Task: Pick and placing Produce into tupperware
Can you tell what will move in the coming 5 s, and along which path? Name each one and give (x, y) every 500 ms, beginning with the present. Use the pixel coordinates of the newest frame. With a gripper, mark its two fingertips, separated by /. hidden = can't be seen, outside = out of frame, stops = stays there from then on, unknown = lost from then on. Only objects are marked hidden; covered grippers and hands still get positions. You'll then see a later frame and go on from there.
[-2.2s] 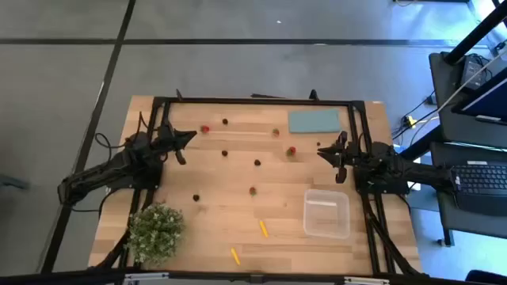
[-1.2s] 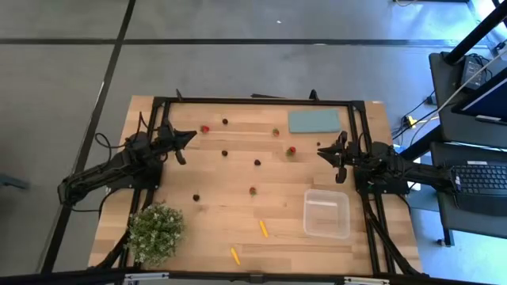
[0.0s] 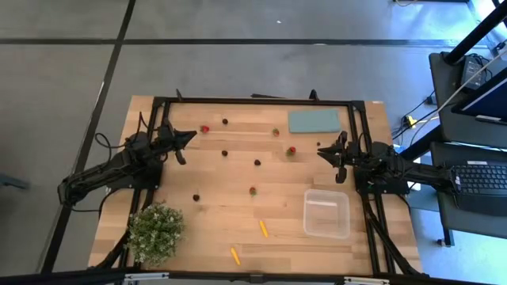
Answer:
robot's right gripper: (318, 153)/(318, 150) (318, 153)/(318, 150) (319, 152)/(319, 150) (323, 150)/(321, 144) (332, 133)/(336, 131) (330, 143)/(334, 143) (332, 146)/(336, 146) (327, 144)/(339, 142) (331, 151)/(343, 149) (335, 147)/(348, 145) (338, 151)/(350, 148)

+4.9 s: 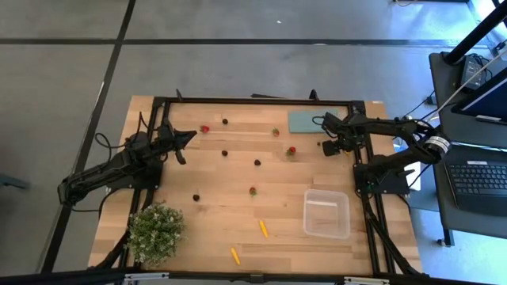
small dark blueberry: hidden hidden (301, 147) (304, 151) (308, 155) stops
robot's right gripper: (339, 153)/(351, 151) (334, 147)/(346, 145) (334, 149)/(345, 147) (335, 151)/(342, 150) (338, 151)/(339, 150) (333, 148)/(334, 148) (320, 158)/(320, 158) (328, 197)/(328, 196) (323, 212)/(324, 211) (321, 215)/(322, 213) (321, 217)/(323, 212)

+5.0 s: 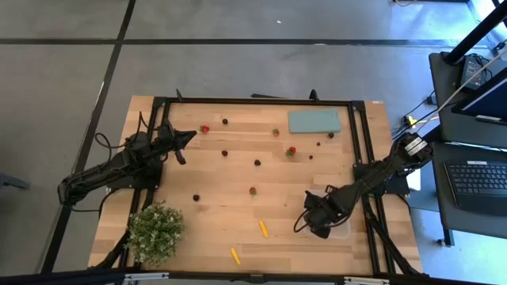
robot's right gripper: (321, 217)/(323, 212) (325, 202)/(329, 194) (310, 178)/(315, 170) (318, 137)/(332, 129) (321, 129)/(336, 124) (322, 139)/(336, 137) (325, 139)/(338, 137) (324, 141)/(337, 140) (322, 140)/(335, 140) (324, 140)/(334, 140) (327, 141)/(332, 141)

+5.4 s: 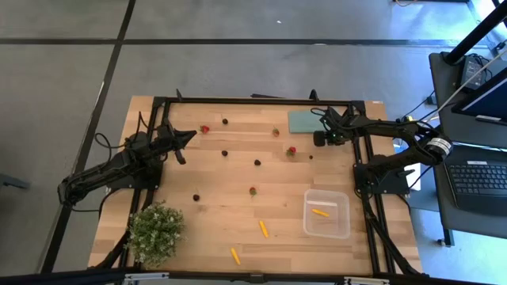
robot's right gripper: (330, 142)/(330, 142) (324, 142)/(324, 142) (311, 144)/(311, 144) (316, 184)/(316, 184) (323, 208)/(323, 208) (322, 215)/(322, 215) (316, 219)/(321, 216) (322, 185)/(333, 179) (327, 142)/(339, 140) (317, 144)/(327, 144) (316, 137)/(326, 136)

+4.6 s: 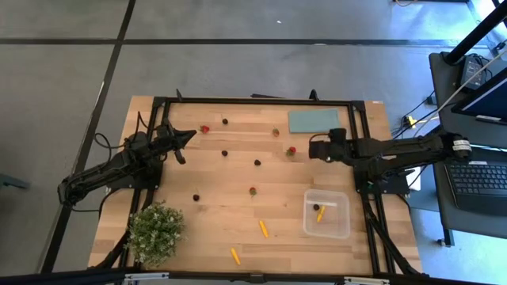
robot's right gripper: (316, 143)/(327, 143) (316, 137)/(326, 137) (315, 141)/(324, 139) (313, 144)/(321, 140) (317, 146)/(326, 143) (316, 145)/(325, 142) (315, 144)/(325, 141) (318, 145)/(324, 143) (319, 144)/(323, 143) (317, 145)/(318, 145) (314, 146)/(316, 146)

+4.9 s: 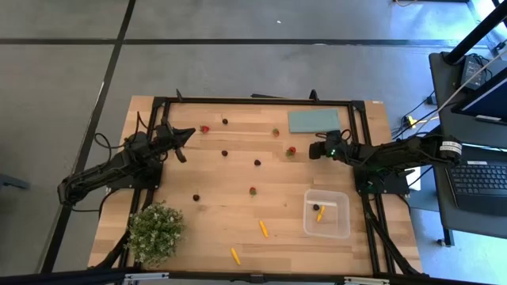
robot's right gripper: (314, 145)/(316, 145) (313, 146)/(316, 145) (312, 147)/(317, 145) (314, 148)/(317, 147) (312, 148)/(314, 147) (288, 151)/(289, 150) (308, 188)/(309, 186) (321, 207)/(322, 206) (323, 207)/(325, 205) (320, 209)/(323, 206) (311, 211)/(315, 207)

